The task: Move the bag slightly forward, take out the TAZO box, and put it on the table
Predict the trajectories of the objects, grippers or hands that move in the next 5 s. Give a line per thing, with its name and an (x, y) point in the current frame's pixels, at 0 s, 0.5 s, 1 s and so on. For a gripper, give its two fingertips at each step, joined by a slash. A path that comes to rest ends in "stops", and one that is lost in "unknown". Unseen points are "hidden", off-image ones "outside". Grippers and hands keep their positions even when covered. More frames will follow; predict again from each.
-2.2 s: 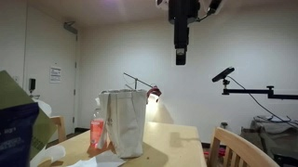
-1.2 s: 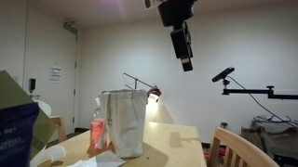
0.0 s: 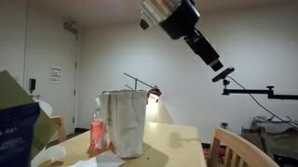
gripper: (205, 54)/(219, 68) (207, 53)/(226, 65) (207, 52)/(225, 65) (190, 65)/(197, 81) (164, 69)/(156, 84) (159, 68)/(148, 82) (159, 66)/(148, 78) (154, 67)/(139, 76) (154, 68)/(139, 76) (161, 60)/(151, 73) (151, 61)/(145, 75)

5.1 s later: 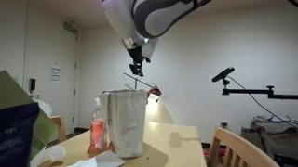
gripper: (148, 63)/(141, 76) (132, 73)/(123, 82) (131, 81)/(122, 88) (136, 87)/(128, 96) (134, 90)/(127, 99) (128, 84)/(122, 94) (124, 86)/(118, 94) (124, 88)/(118, 95) (120, 96)/(114, 101) (121, 103)/(116, 108) (117, 106)/(115, 108)

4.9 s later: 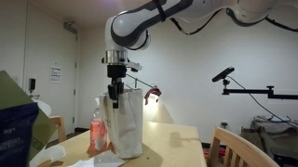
canvas tote bag: (123, 122) (120, 124) (119, 126) (120, 127) (121, 128) (121, 128) (121, 130) (130, 131) (136, 135) (137, 137) (141, 139)
white paper napkin: (99, 162) (97, 163) (96, 164) (98, 165) (100, 165) (102, 165) (107, 165) hidden hidden hidden hidden
gripper: (119, 106)/(116, 108) (112, 106)/(111, 106) (110, 104)/(110, 105) (116, 108)/(116, 108) (121, 109)/(121, 109) (121, 110)/(121, 110) (127, 117)/(127, 117) (141, 109)/(141, 109) (152, 109)/(153, 109) (153, 110)/(153, 110) (159, 116)/(159, 116)

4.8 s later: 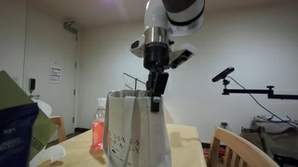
canvas tote bag: (137, 138) (146, 140) (155, 142) (164, 143) (171, 143) stops
gripper: (154, 112)/(154, 112) (171, 125)/(172, 125) (196, 124)/(197, 124) (203, 111)/(204, 111) (204, 123)/(221, 121) (187, 106)/(222, 98) (172, 66)/(200, 55) (156, 68)/(174, 59) (144, 91)/(159, 82) (144, 92)/(159, 83) (148, 103)/(164, 95)

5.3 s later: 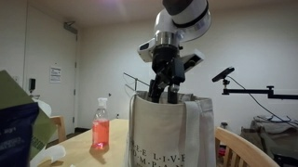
gripper: (155, 111)/(172, 104) (165, 117)/(180, 113) (171, 121)/(184, 122) (173, 123)/(186, 127) (169, 125)/(182, 130) (168, 125)/(182, 129) (170, 130)/(184, 135) (171, 129)/(188, 134) (180, 117)/(198, 121) (181, 116)/(202, 120) (181, 123)/(205, 125)

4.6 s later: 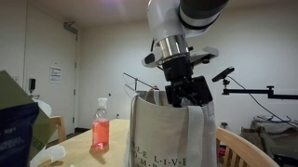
gripper: (181, 118)/(203, 122) (181, 123)/(205, 126) (178, 123)/(202, 125) (167, 113)/(189, 118) (154, 121)/(176, 130) (155, 126)/(177, 134) (157, 130)/(179, 139) (159, 137)/(181, 146) (158, 139)/(180, 148) (157, 135)/(181, 144) (155, 121)/(182, 129)

